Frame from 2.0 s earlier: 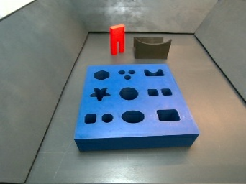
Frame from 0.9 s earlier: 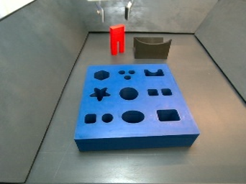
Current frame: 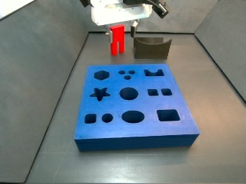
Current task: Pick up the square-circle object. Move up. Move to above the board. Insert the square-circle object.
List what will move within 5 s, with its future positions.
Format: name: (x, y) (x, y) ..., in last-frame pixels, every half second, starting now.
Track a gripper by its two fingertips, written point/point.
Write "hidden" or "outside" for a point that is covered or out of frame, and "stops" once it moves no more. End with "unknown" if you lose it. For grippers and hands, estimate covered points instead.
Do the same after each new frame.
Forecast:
red two-pronged square-circle peg: (117, 39) (117, 39) (118, 39) (118, 39) (118, 35) (118, 25) (123, 5) (122, 0) hidden hidden hidden
gripper: (132, 38)/(113, 42) (129, 37)/(110, 42) (124, 38)/(115, 40) (124, 38)/(115, 40) (123, 38)/(115, 39) (125, 24)/(115, 26) (128, 1)/(119, 3) outside outside outside outside

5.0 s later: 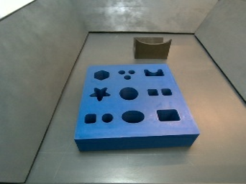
red two-pronged square-circle peg: hidden hidden (115, 0) (122, 24) (126, 63) (123, 71) (118, 83) (107, 89) (101, 96) (98, 97) (94, 96)
gripper: outside outside outside (136, 23)/(112, 26) (140, 63)/(117, 69) (139, 69)/(117, 74) (131, 85)/(110, 89) (121, 91)/(100, 95) (114, 97)/(93, 101) (112, 98)/(91, 101) (109, 97)/(87, 101)

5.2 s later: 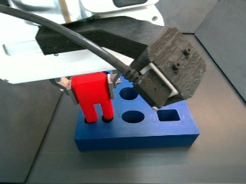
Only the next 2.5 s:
red two-pronged square-circle peg: (93, 96) (91, 97) (91, 97) (93, 101) (94, 108) (94, 110)
blue board with shaped holes: (135, 107) (135, 107) (133, 105) (132, 103) (131, 102) (131, 101)
gripper: (106, 97)/(85, 100) (104, 99)/(83, 103) (104, 100)/(82, 103) (107, 103)/(88, 105) (106, 109)/(88, 111) (106, 110)/(88, 112)

